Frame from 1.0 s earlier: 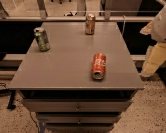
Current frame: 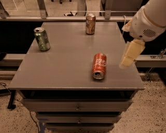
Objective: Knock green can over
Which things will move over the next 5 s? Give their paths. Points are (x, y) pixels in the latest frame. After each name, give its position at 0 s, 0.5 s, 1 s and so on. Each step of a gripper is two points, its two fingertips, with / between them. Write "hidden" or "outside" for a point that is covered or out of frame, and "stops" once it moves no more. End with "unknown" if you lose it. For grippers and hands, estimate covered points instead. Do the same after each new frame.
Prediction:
green can: (42, 39) (42, 39) (42, 39) (42, 39) (42, 39) (42, 39) (42, 39) (42, 39) (42, 39) (45, 39) (50, 38)
robot gripper: (123, 67)/(123, 29) (95, 53)/(100, 22) (70, 45)/(81, 17) (67, 46)/(78, 18) (59, 48)/(71, 21) (51, 48)/(63, 24) (43, 48)/(56, 26) (37, 47)/(50, 29) (34, 44)/(44, 32) (38, 42)/(45, 33) (44, 41)/(51, 32)

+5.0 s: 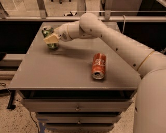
green can: (50, 38) (54, 34) (57, 35) (60, 38) (61, 42) (60, 45) (58, 48) (57, 51) (57, 52) (55, 50) (55, 50)
robot gripper: (44, 41)/(51, 32) (49, 39)/(53, 30) (55, 41)/(57, 32) (60, 45)/(60, 36) (62, 49)/(60, 39) (63, 52)/(58, 41) (64, 54)/(54, 38) (65, 57)/(50, 36) (65, 57)/(48, 35) (67, 57)/(53, 33) (70, 55)/(64, 28)

